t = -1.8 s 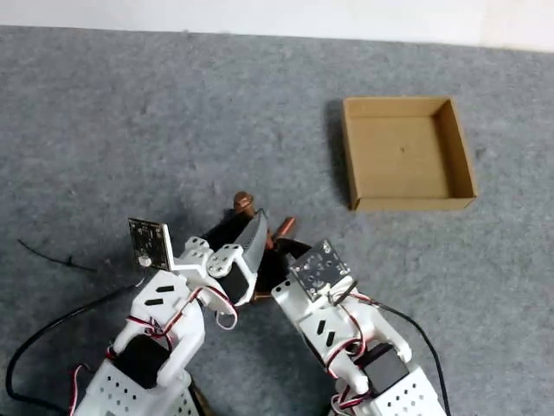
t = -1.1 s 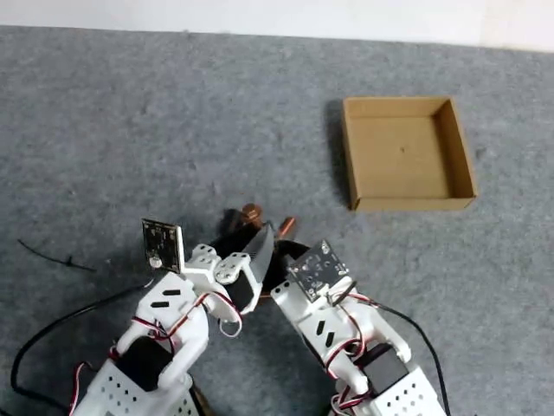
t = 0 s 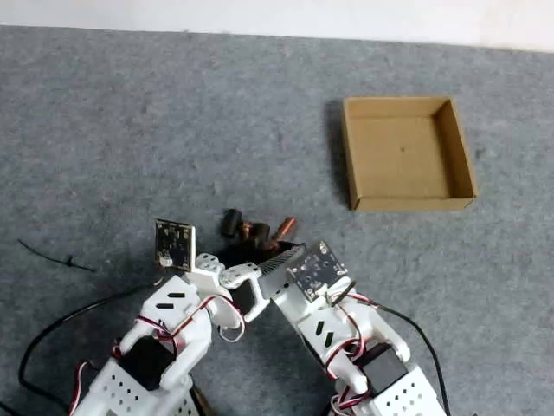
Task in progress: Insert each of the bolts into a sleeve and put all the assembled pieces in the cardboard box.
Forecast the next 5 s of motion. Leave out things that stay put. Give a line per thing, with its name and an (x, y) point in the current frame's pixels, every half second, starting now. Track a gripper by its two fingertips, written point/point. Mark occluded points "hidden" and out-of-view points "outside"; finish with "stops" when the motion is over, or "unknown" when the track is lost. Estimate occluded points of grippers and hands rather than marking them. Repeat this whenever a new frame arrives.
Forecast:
copper bolt: (278, 268) (279, 269) (284, 265) (293, 254) (319, 238) hidden hidden hidden hidden hidden (391, 181)
black sleeve: hidden (275, 265) (280, 263) (291, 251) (319, 234) hidden hidden hidden hidden hidden (394, 179)
left gripper: (258, 241)/(305, 245) (221, 206)/(263, 200) (216, 203)/(257, 194) stops
right gripper: (267, 255)/(280, 243) (267, 255)/(280, 243) (273, 252)/(286, 239) (284, 242)/(299, 229) (313, 224)/(332, 216) (340, 208)/(360, 205) (358, 195)/(376, 196) (375, 183)/(393, 187) (380, 179)/(402, 184) (385, 168)/(411, 174) (324, 175)/(352, 179)

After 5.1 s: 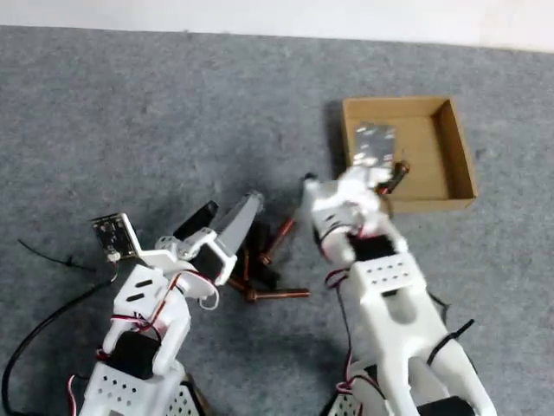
left gripper: (214, 202)/(257, 192) (156, 182)/(168, 171) (154, 181)/(165, 170) (153, 181)/(164, 170) stops
right gripper: (308, 178)/(337, 181) (257, 222)/(280, 218) (255, 248)/(278, 240) (255, 275)/(276, 262) (255, 280)/(275, 267) (255, 280)/(276, 267) (257, 280)/(277, 266) (255, 281)/(275, 266) (258, 284)/(275, 266) (261, 284)/(276, 266) (267, 277)/(278, 264)

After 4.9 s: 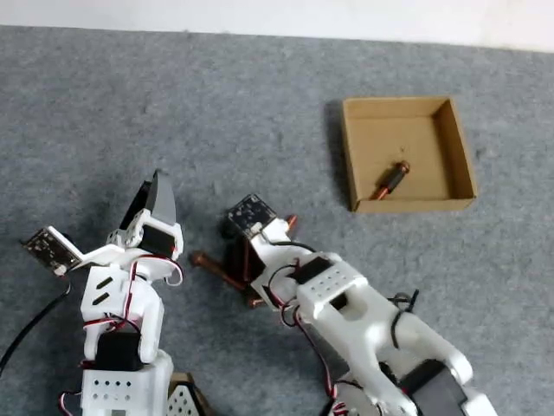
left gripper: (148, 181)/(158, 169) (159, 182)/(171, 171) (171, 183)/(183, 172) (177, 197)/(190, 186) (186, 207)/(199, 196) (191, 227)/(207, 214) (192, 236)/(211, 225) (194, 248)/(214, 237) (193, 254)/(214, 243) (195, 259)/(215, 249) (197, 263)/(217, 253)
right gripper: (265, 281)/(276, 268) (275, 260)/(287, 248) (286, 239)/(299, 229) (286, 239)/(299, 229) (286, 239)/(299, 229) (286, 239)/(299, 229) (286, 239)/(299, 228) (289, 236)/(303, 226) stops

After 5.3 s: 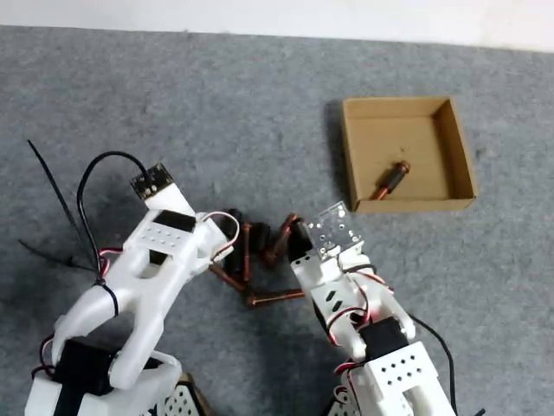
copper bolt: (221, 274) (221, 274) (217, 274) (202, 266) (191, 251) (198, 242) (208, 236) (218, 229) (219, 226) (220, 223) (219, 228)
black sleeve: (299, 233) (299, 233) (299, 233) (297, 226) (289, 229) (279, 240) (270, 252) (260, 264) stops
left gripper: (197, 263)/(217, 253) (200, 270)/(219, 258) (203, 268)/(216, 261) (190, 257)/(201, 250) (178, 242)/(189, 236) (183, 232)/(195, 226) (193, 225)/(205, 216) (203, 218)/(215, 207) (203, 214)/(215, 204) (203, 210)/(215, 200) (203, 217)/(214, 207)
right gripper: (292, 234)/(306, 224) (292, 234)/(306, 224) (292, 234)/(306, 224) (290, 231)/(305, 220) (282, 232)/(298, 221) (273, 242)/(287, 232) (263, 255)/(277, 244) (253, 267)/(266, 256) stops

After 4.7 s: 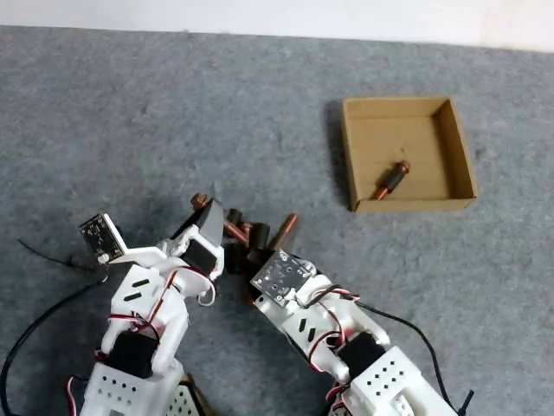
copper bolt: (220, 222) (218, 232) (222, 234) (225, 230) (226, 233) (229, 235) (230, 237) (228, 237) (226, 237) stops
black sleeve: (257, 263) (257, 263) (257, 263) (257, 263) (257, 265) (259, 265) (261, 264) (259, 265) (257, 266) (252, 270) (248, 272)
left gripper: (203, 209)/(215, 198) (203, 223)/(214, 213) (208, 224)/(219, 215) (207, 218)/(220, 209) (210, 221)/(222, 211) (212, 223)/(225, 214) (213, 225)/(226, 216) (212, 223)/(224, 215) (210, 222)/(222, 214) stops
right gripper: (249, 266)/(263, 255) (249, 266)/(263, 255) (249, 266)/(263, 255) (249, 266)/(263, 255) (250, 267)/(263, 256) (252, 267)/(265, 255) (254, 266)/(267, 254) (252, 267)/(265, 256) (249, 269)/(263, 257) (245, 272)/(258, 261) (241, 276)/(255, 263)

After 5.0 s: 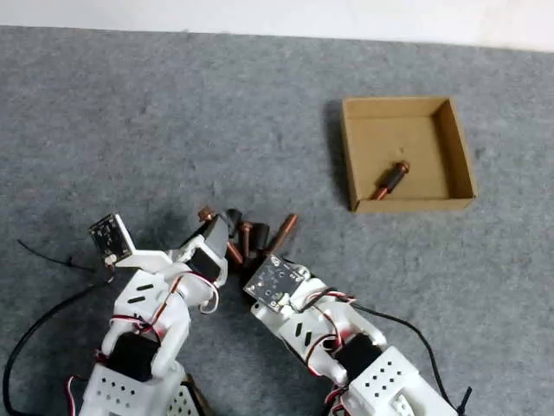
copper bolt: (222, 237) (222, 237) (227, 240) (245, 260) (257, 266) (264, 269) (276, 257) (302, 234) (329, 212) (357, 211) (403, 147)
black sleeve: (248, 272) (249, 272) (249, 272) (257, 270) (261, 266) (262, 265) (274, 254) (301, 232) (329, 211) (357, 208) (404, 144)
left gripper: (208, 222)/(220, 214) (208, 222)/(220, 214) (213, 226)/(225, 218) (232, 246)/(245, 238) (233, 246)/(270, 238) (211, 237)/(255, 221) (183, 222)/(222, 194) (167, 214)/(191, 197) (157, 211)/(164, 215) stops
right gripper: (241, 276)/(255, 263) (242, 275)/(255, 263) (242, 275)/(255, 263) (249, 270)/(262, 257) (253, 266)/(266, 254) (255, 265)/(267, 252) (266, 252)/(281, 239) (292, 228)/(310, 218) (321, 205)/(341, 199) (352, 199)/(371, 197) (398, 135)/(418, 139)

